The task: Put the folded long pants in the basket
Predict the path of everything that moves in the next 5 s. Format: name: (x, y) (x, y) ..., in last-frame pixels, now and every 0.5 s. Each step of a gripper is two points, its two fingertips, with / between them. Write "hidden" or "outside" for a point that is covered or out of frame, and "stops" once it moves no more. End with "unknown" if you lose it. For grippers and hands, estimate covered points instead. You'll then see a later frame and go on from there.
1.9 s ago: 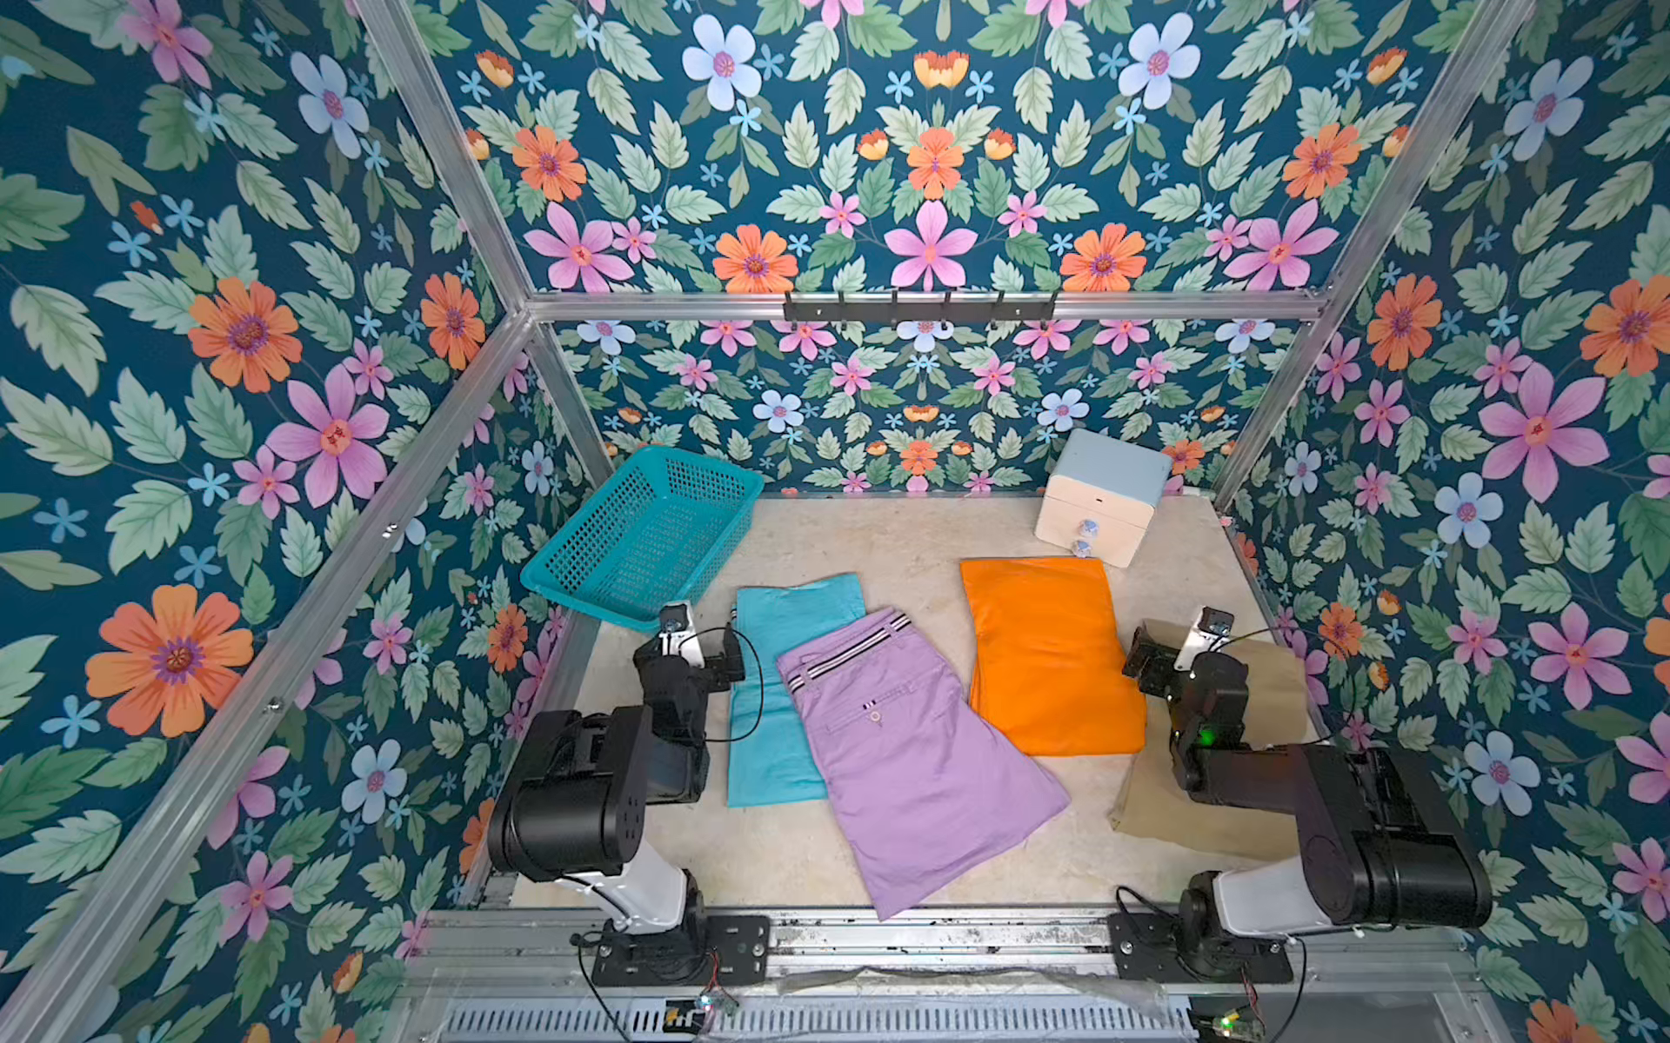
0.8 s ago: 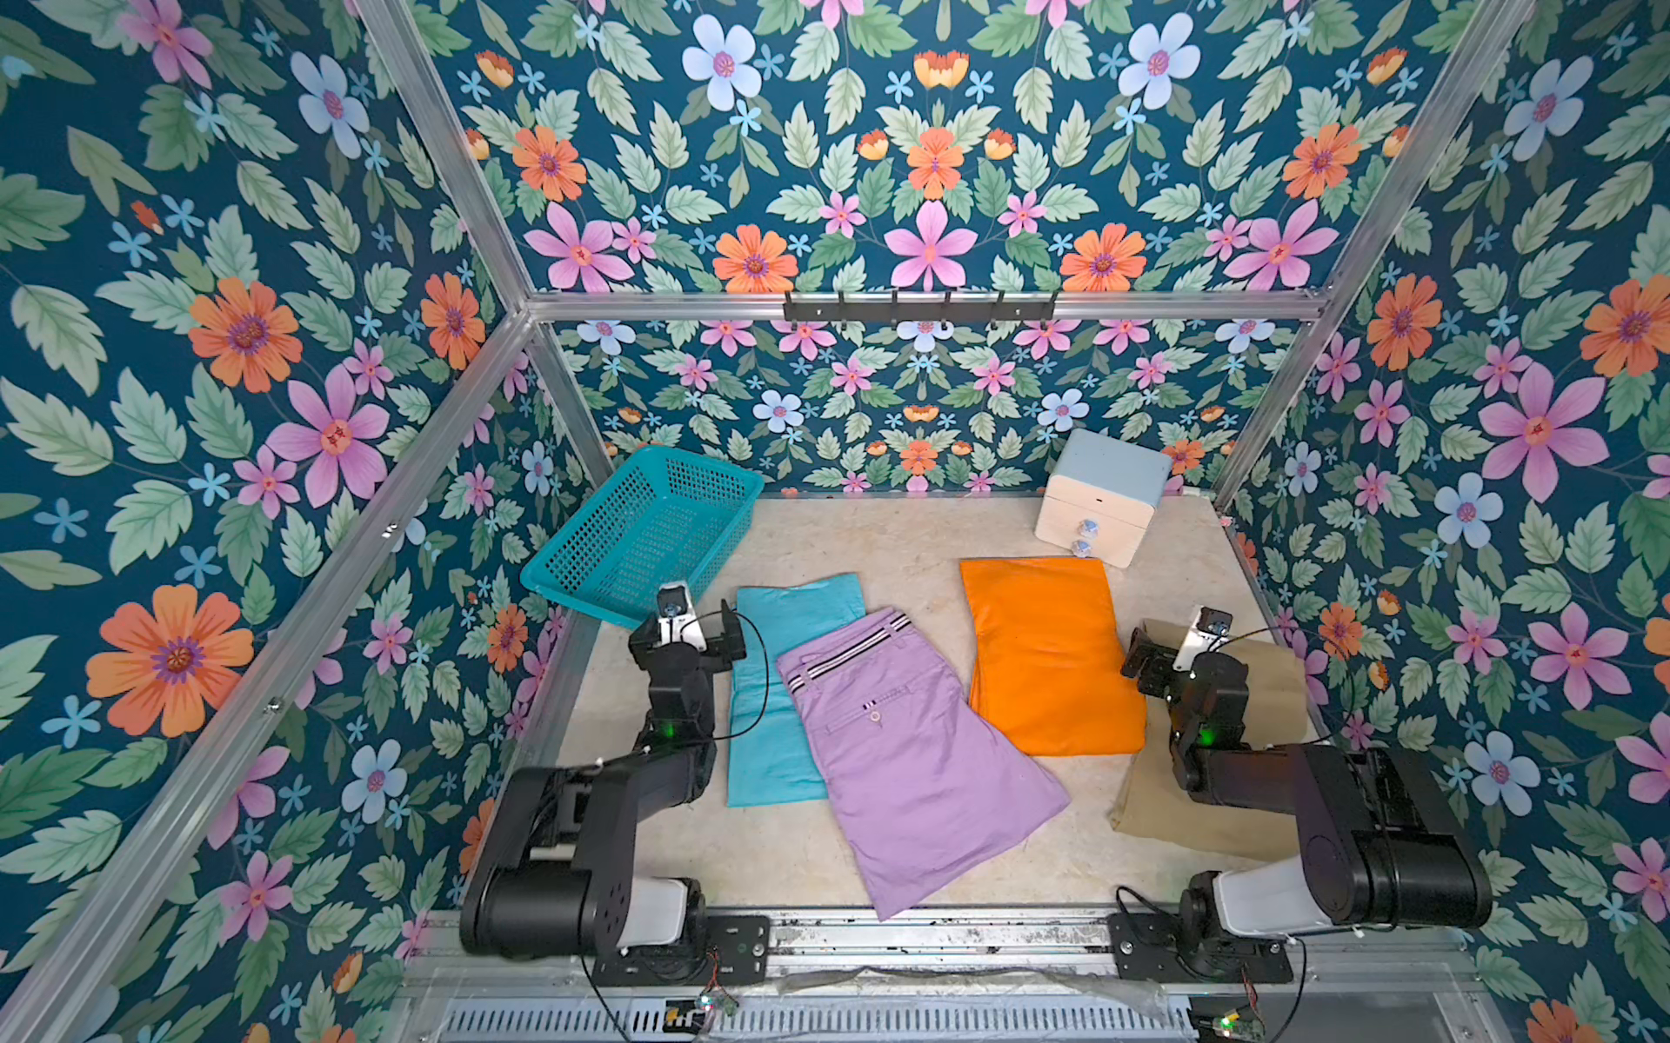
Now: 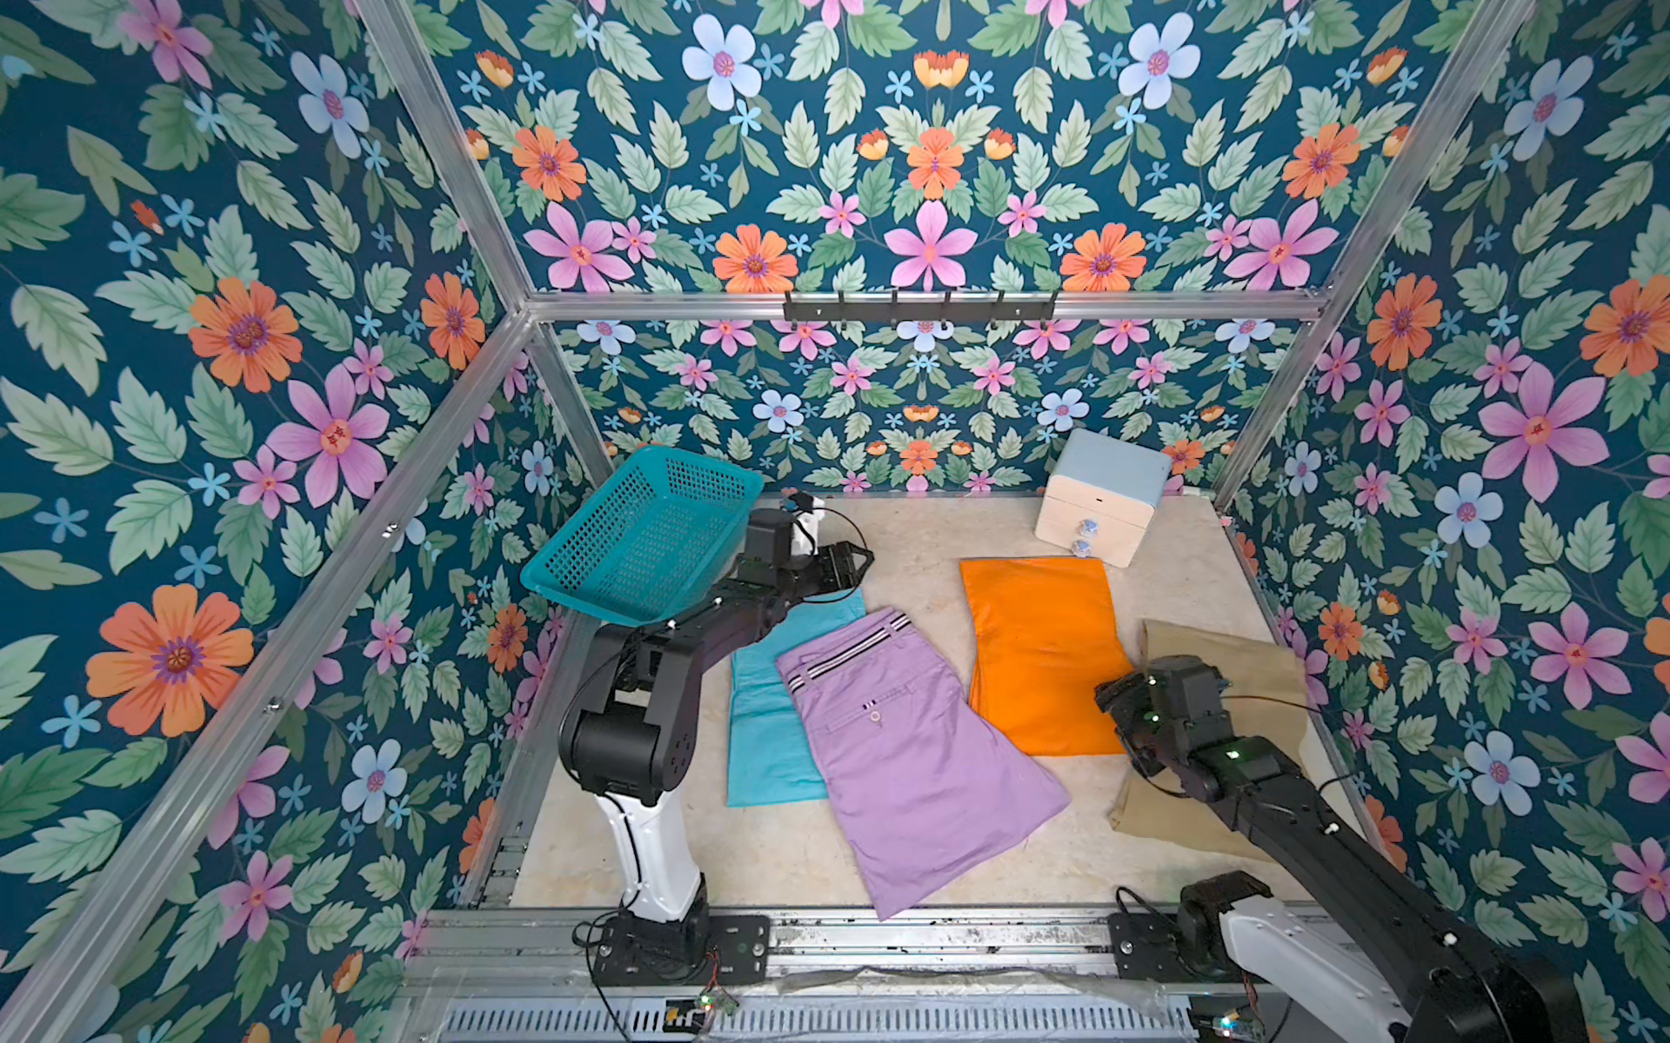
folded orange pants: (1052, 657) (1049, 654) (1036, 623) (1043, 625) (1033, 656) (1029, 675) (1002, 656) (916, 599) (829, 542) (763, 539) (767, 567)
robot's left gripper: (841, 563)/(870, 555) (884, 591)/(912, 586) (906, 599)/(935, 596) (919, 590)/(946, 584) (933, 578)/(963, 576) (977, 618)/(998, 622) (990, 620)/(994, 621) (950, 538)/(956, 539) (762, 494)/(769, 493) (671, 494)/(678, 492) (708, 531)/(714, 528)
robot's right gripper: (1097, 689)/(1122, 730) (1051, 707)/(1070, 747) (1065, 661)/(1067, 668) (1082, 651)/(1085, 660) (1085, 730)/(1092, 738) (1085, 708)/(1093, 716) (1083, 710)/(1091, 717) (1065, 631)/(1072, 638) (908, 542)/(915, 547) (813, 557)/(820, 562) (803, 578)/(811, 583)

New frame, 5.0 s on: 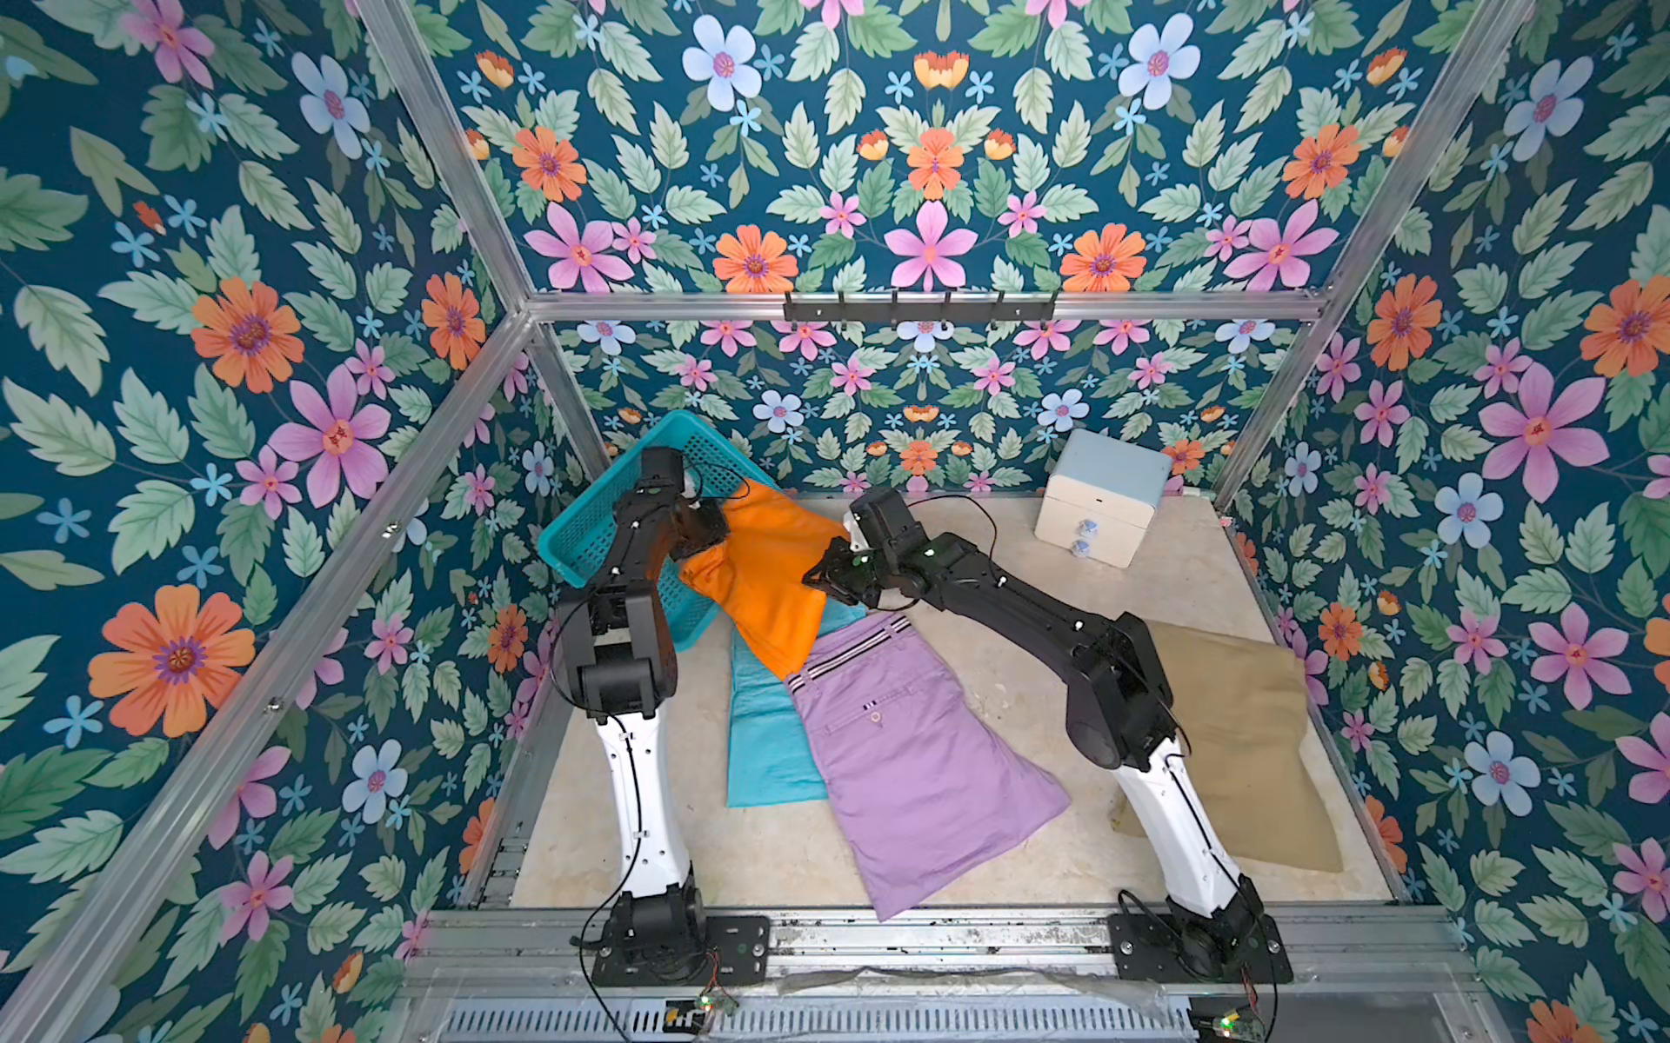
teal plastic basket: (660, 527) (746, 529) (729, 535) (711, 540) (696, 545) (692, 548) (696, 547) (719, 543) (741, 540) (811, 535) (858, 530)
folded orange pants: (767, 568) (840, 579) (810, 550) (781, 521) (755, 502) (736, 518) (690, 517) (722, 532) (754, 548) (806, 531) (845, 524)
folded turquoise pants: (801, 688) (814, 688) (816, 688) (818, 688) (819, 688) (819, 688) (820, 690) (826, 695) (832, 701) (862, 706) (879, 709)
folded purple pants: (918, 761) (926, 769) (926, 769) (926, 769) (926, 769) (926, 769) (927, 772) (932, 783) (937, 795) (938, 821) (939, 837)
robot's left gripper: (715, 536)/(720, 533) (810, 541)/(815, 538) (838, 523)/(843, 520) (710, 487)/(716, 484) (664, 489)/(670, 485) (647, 519)/(652, 515) (592, 530)/(598, 525) (617, 535)/(623, 530) (677, 541)/(682, 537) (775, 500)/(780, 498) (755, 511)/(761, 508)
robot's right gripper: (806, 579)/(813, 583) (861, 591)/(868, 596) (907, 600)/(915, 604) (879, 525)/(887, 527) (839, 497)/(845, 500) (829, 496)/(835, 499) (770, 487)/(776, 488) (784, 512)/(789, 515) (828, 534)/(835, 538) (925, 524)/(931, 529) (908, 507)/(913, 511)

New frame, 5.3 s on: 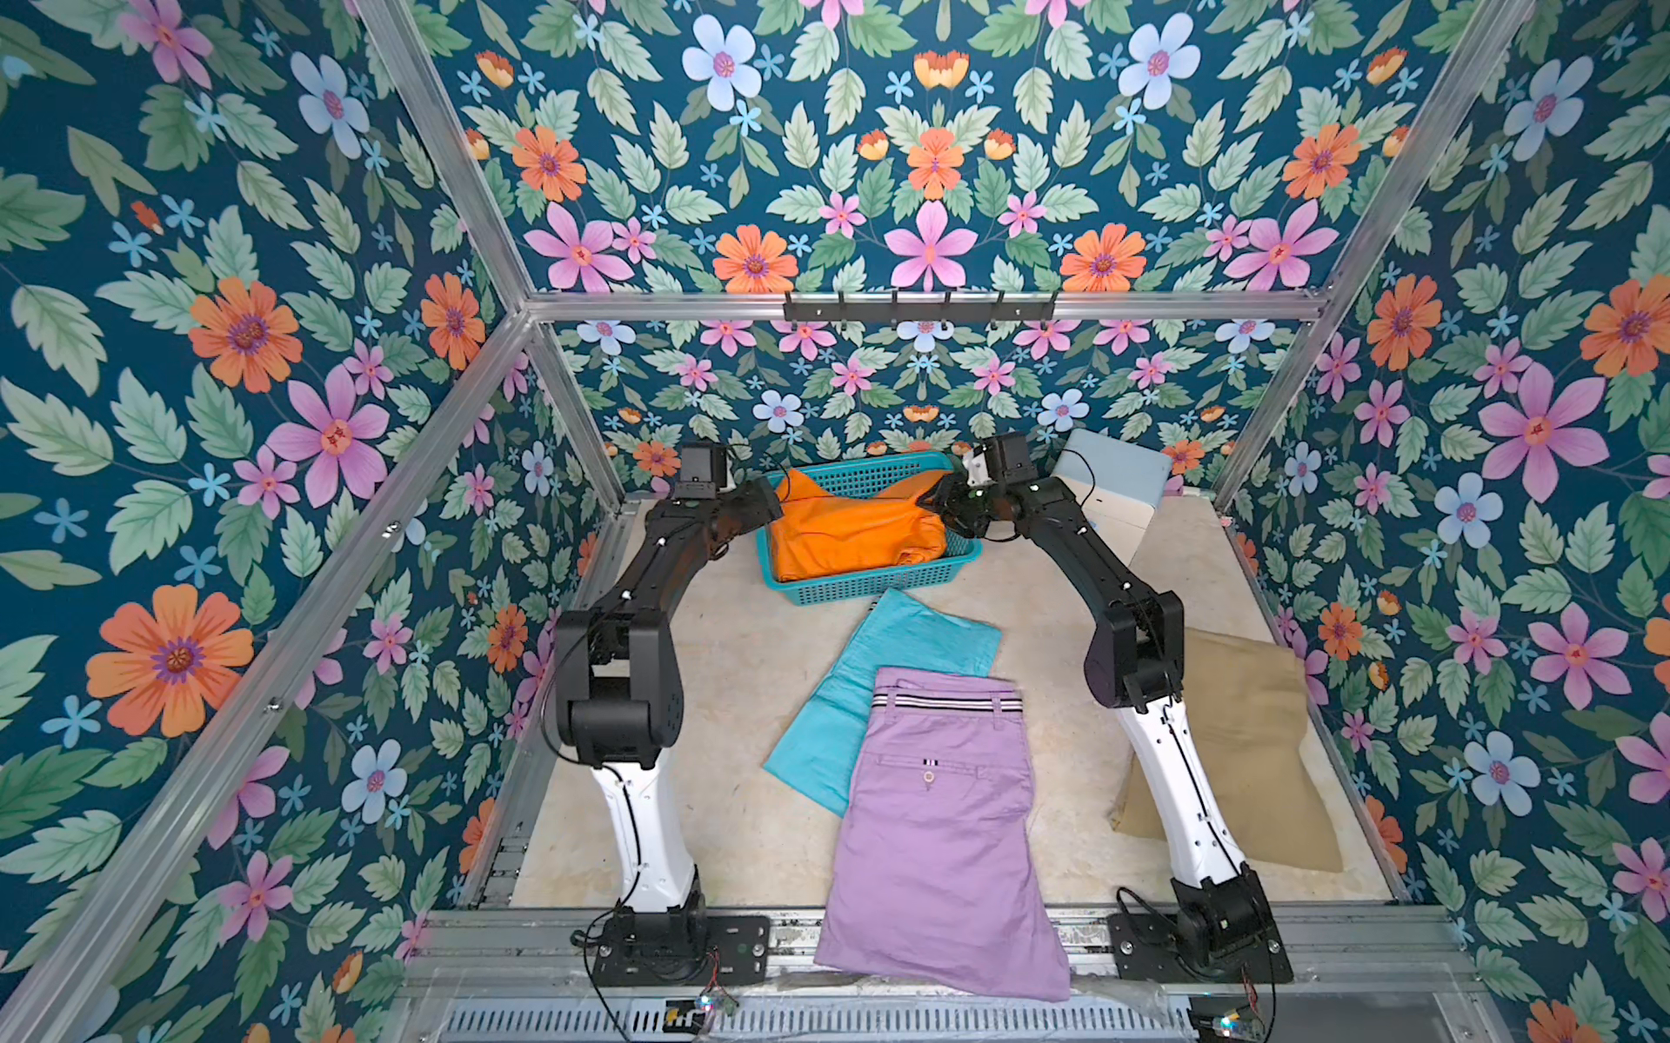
folded khaki pants: (1224, 746) (1224, 746) (1224, 746) (1224, 746) (1224, 746) (1223, 746) (1213, 741) (1146, 713) (1108, 714) (1106, 713) (1116, 703)
folded turquoise pants: (879, 709) (879, 709) (879, 709) (877, 703) (829, 698) (765, 701) stops
folded purple pants: (939, 837) (939, 837) (939, 836) (955, 815) (962, 778) (945, 756) stops
robot's left gripper: (736, 519)/(777, 499) (730, 534)/(768, 517) (831, 668)/(849, 662) (863, 700)/(873, 697) (794, 690)/(805, 684) (710, 679)/(740, 660) (846, 667)/(880, 663) (876, 665)/(911, 665) (974, 628)/(1004, 635) (1028, 649)/(1051, 657) (1030, 647)/(1053, 656)
robot's right gripper: (920, 500)/(938, 515) (965, 487)/(1000, 507) (1000, 693)/(1036, 709) (979, 722)/(991, 729) (1038, 682)/(1048, 689) (962, 648)/(987, 660) (1163, 679)/(1199, 713) (1053, 680)/(1091, 694) (1145, 706)/(1193, 748) (1135, 778)/(1166, 832) (1104, 725)/(1113, 749)

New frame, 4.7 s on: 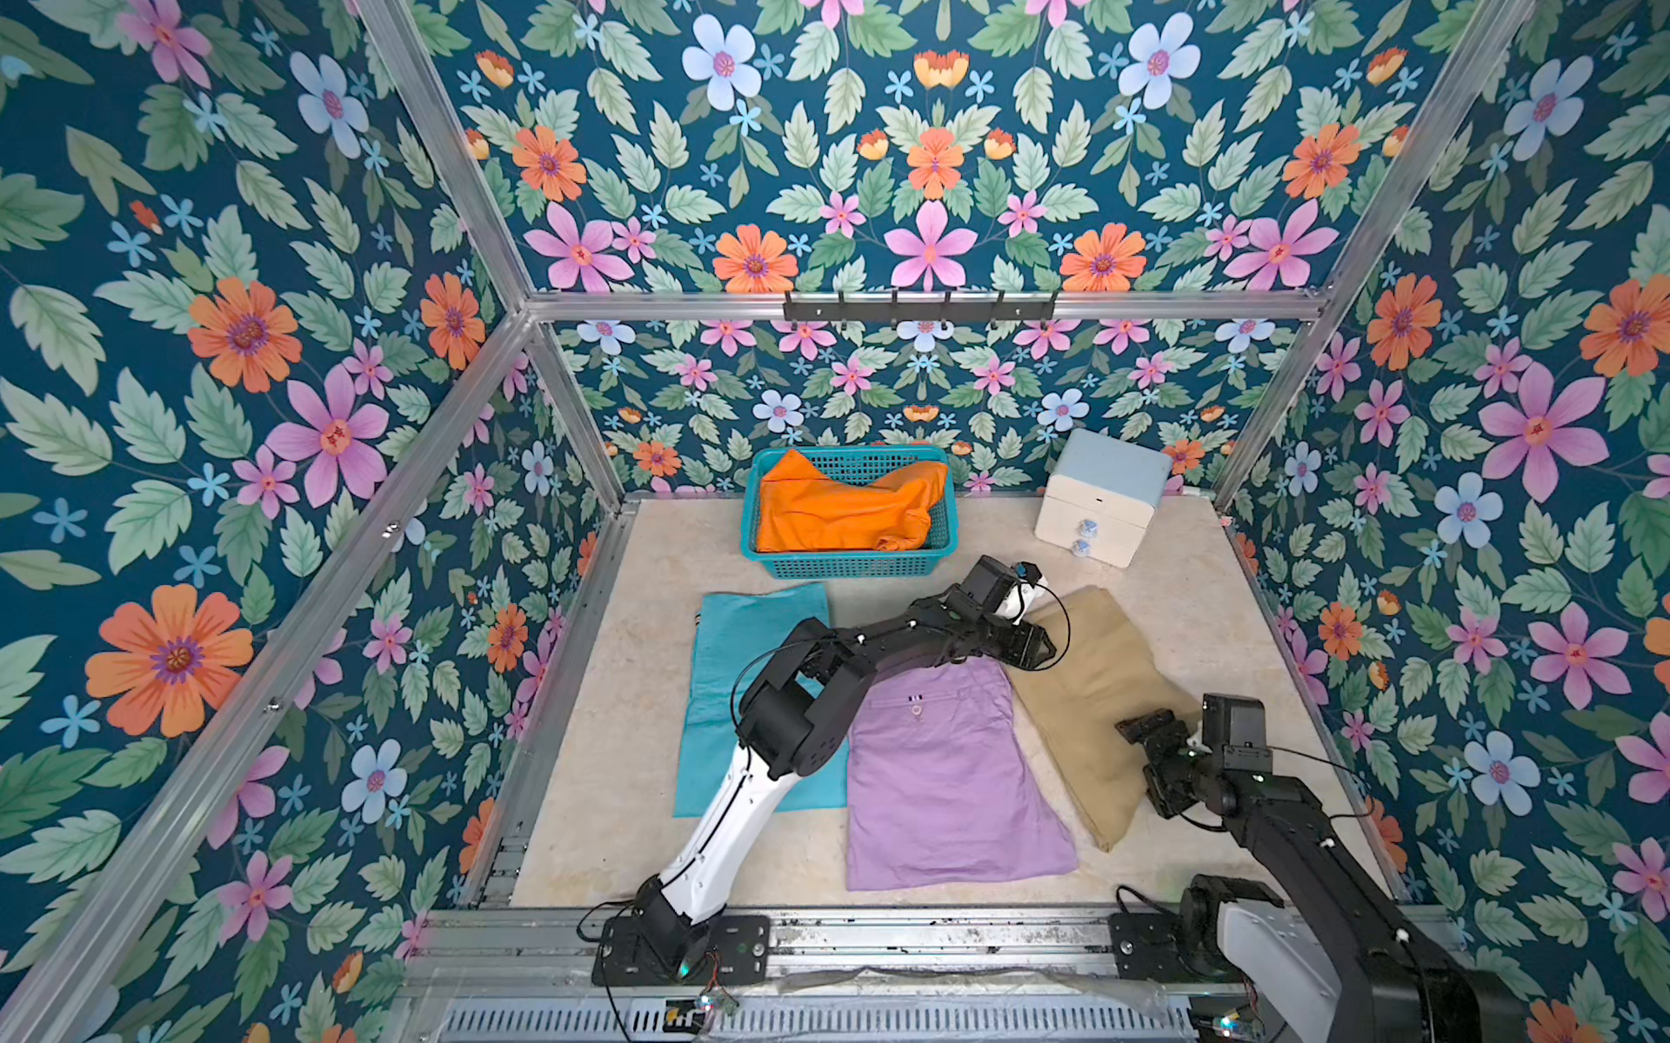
folded khaki pants: (1106, 709) (1125, 698) (1150, 690) (1152, 693) (1157, 696) (1132, 684) (1057, 557) (911, 483) (862, 495) (830, 503) (830, 503)
robot's left gripper: (1030, 648)/(1053, 657) (1026, 645)/(1054, 655) (1022, 624)/(1059, 635) (1047, 649)/(1083, 658) (1080, 681)/(1096, 686) (1066, 667)/(1076, 670) (989, 542)/(1000, 545) (821, 476)/(831, 476) (788, 495)/(797, 494) (746, 511)/(755, 510) (747, 511)/(757, 509)
robot's right gripper: (1116, 738)/(1136, 788) (1110, 719)/(1113, 726) (1178, 725)/(1188, 735) (1172, 731)/(1182, 740) (1167, 732)/(1177, 742) (1156, 708)/(1165, 717) (1078, 574)/(1087, 583) (929, 472)/(935, 478) (900, 489)/(905, 495) (949, 474)/(958, 486) (918, 474)/(930, 491)

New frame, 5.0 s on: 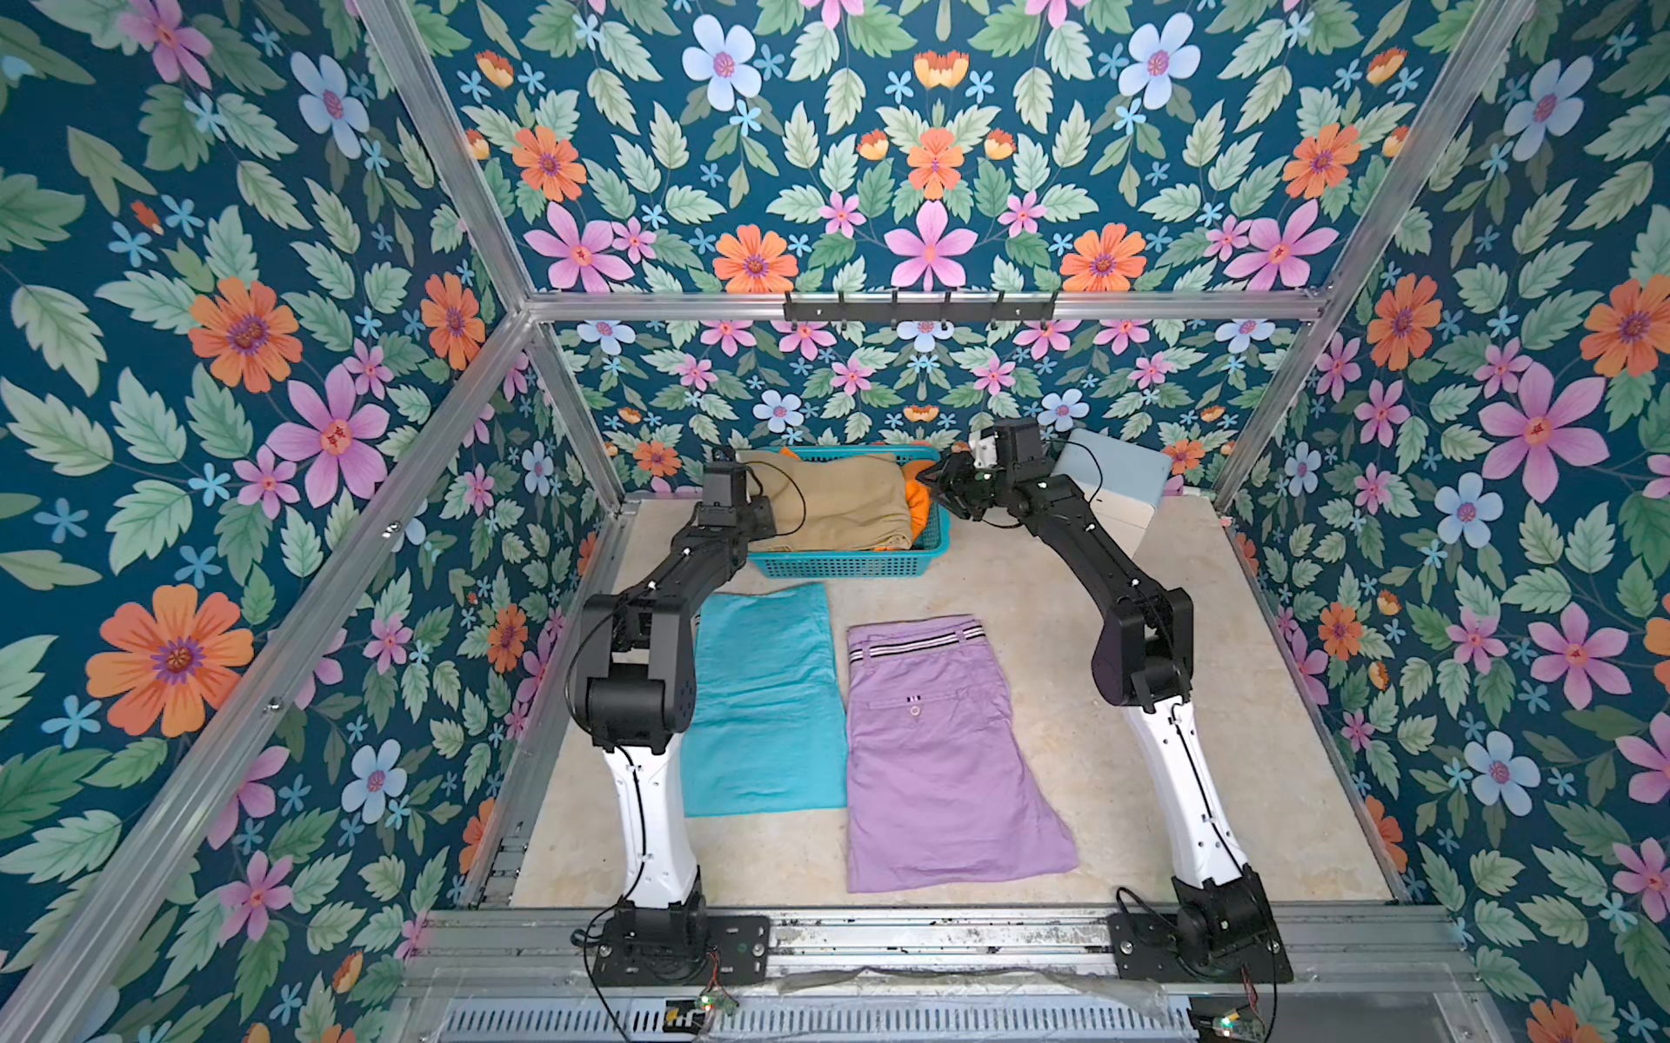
folded turquoise pants: (765, 701) (765, 701) (765, 701) (765, 701) (765, 701) (765, 701) (765, 701) (765, 701) (765, 701) (787, 701) (873, 699)
folded purple pants: (945, 756) (945, 756) (945, 756) (945, 756) (945, 756) (945, 756) (945, 756) (945, 756) (942, 756) (1019, 733) (1118, 707)
robot's left gripper: (747, 511)/(757, 509) (749, 511)/(758, 509) (749, 511)/(758, 509) (758, 502)/(767, 500) (764, 519)/(774, 517) (728, 508)/(761, 500) (729, 490)/(751, 484) (799, 612)/(825, 604) (805, 701)/(830, 693) (789, 724)/(814, 714) (929, 698)/(951, 686)
robot's right gripper: (920, 474)/(932, 490) (899, 486)/(911, 503) (891, 499)/(891, 500) (918, 476)/(920, 477) (921, 507)/(923, 509) (935, 488)/(936, 489) (931, 487)/(948, 502) (1012, 625)/(1031, 641) (921, 792)/(935, 794) (1048, 728)/(1068, 742) (1006, 757)/(1039, 782)

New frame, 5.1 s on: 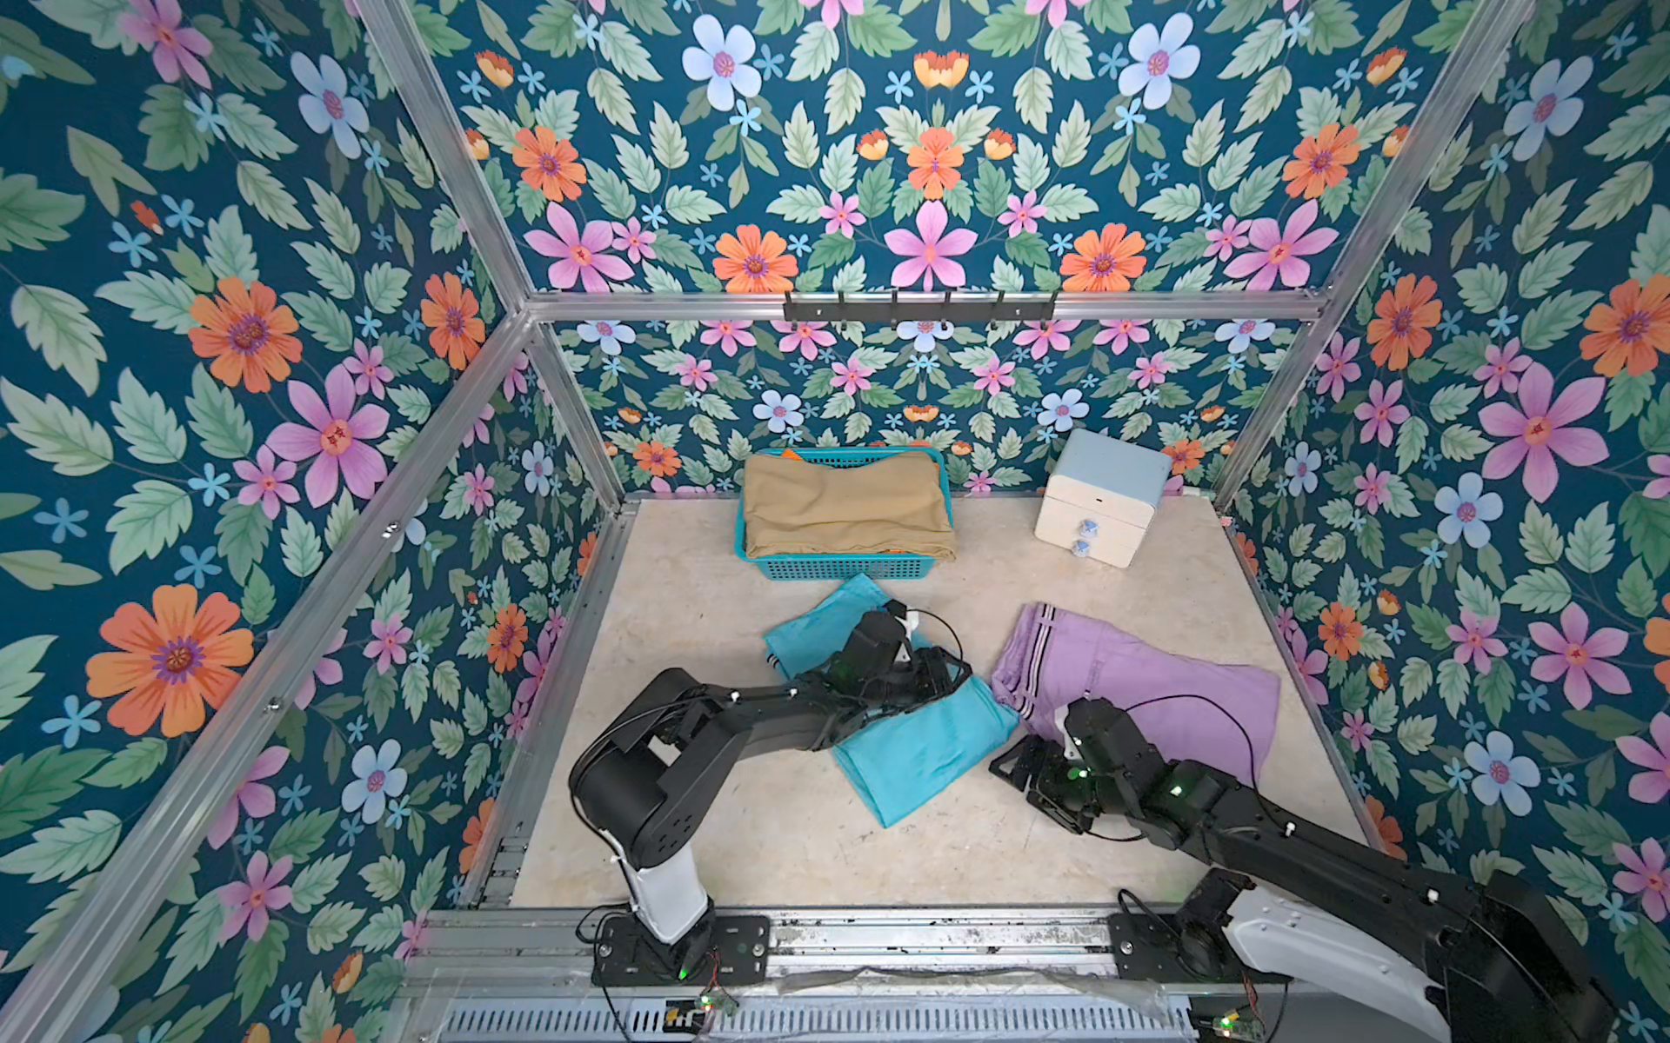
folded turquoise pants: (890, 699) (892, 699) (905, 699) (932, 733) (935, 734) (939, 741) (918, 709) (903, 581) (859, 477) (851, 477) (848, 488)
folded purple pants: (1138, 701) (1161, 712) (1177, 714) stops
robot's left gripper: (943, 682)/(967, 670) (839, 661)/(873, 650) (803, 658)/(842, 647) (805, 704)/(846, 694) (829, 704)/(841, 701) (832, 711)/(834, 711) (812, 691)/(815, 690) (799, 563)/(802, 562) (749, 463)/(752, 462) (747, 469)/(749, 468) (747, 479)/(749, 478)
robot's right gripper: (992, 769)/(1027, 798) (940, 738)/(961, 763) (984, 736)/(987, 739) (1031, 747)/(1035, 748) (1034, 744)/(1039, 745) (1029, 737)/(1033, 738) (1008, 693)/(1012, 695) (983, 563)/(987, 564) (961, 464)/(964, 467) (945, 453)/(946, 456) (936, 464)/(938, 470)

